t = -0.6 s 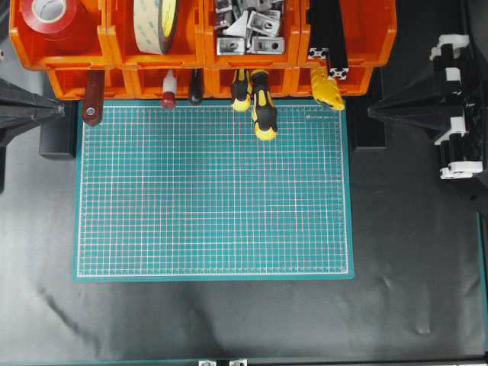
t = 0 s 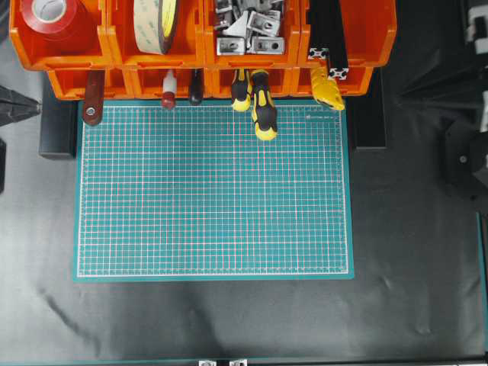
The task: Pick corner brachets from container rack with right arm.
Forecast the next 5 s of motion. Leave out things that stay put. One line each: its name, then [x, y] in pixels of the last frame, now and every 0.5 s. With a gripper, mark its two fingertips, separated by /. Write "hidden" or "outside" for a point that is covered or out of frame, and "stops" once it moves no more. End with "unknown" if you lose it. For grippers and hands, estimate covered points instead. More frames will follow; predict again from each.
robot's left gripper: [30, 95]/[30, 101] [33, 105]/[32, 112] [31, 113]/[30, 119] [29, 118]/[28, 124] [24, 116]/[23, 122] stops
robot's right gripper: [404, 100]/[404, 89] [396, 47]/[397, 35] [354, 1]/outside outside [266, 22]/outside [246, 45]/outside [240, 47]/outside [240, 49]/outside [244, 39]/outside [244, 32]/outside [238, 16]/outside

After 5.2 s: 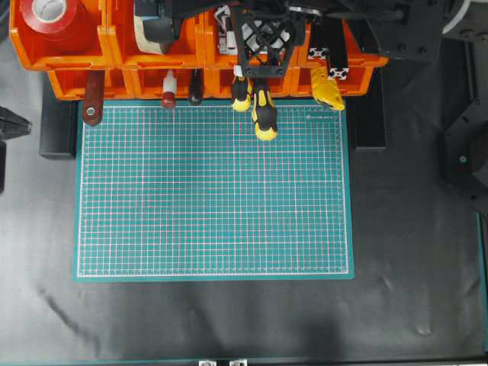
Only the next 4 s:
silver corner bracket: [232, 19] [239, 14] [259, 22] [309, 98] [271, 197] [240, 220] hidden hidden hidden
robot's left gripper: [22, 115]/[21, 122] [20, 115]/[19, 121] [18, 114]/[17, 121] [16, 113]/[15, 120] [11, 111]/[9, 118] stops
robot's right gripper: [237, 18]/outside [234, 18]/outside [256, 23]/outside [312, 121]/[317, 80] [271, 211]/[272, 179] [233, 233]/[233, 207] [228, 227]/[229, 201] [227, 237]/[230, 184] [227, 236]/[230, 185]

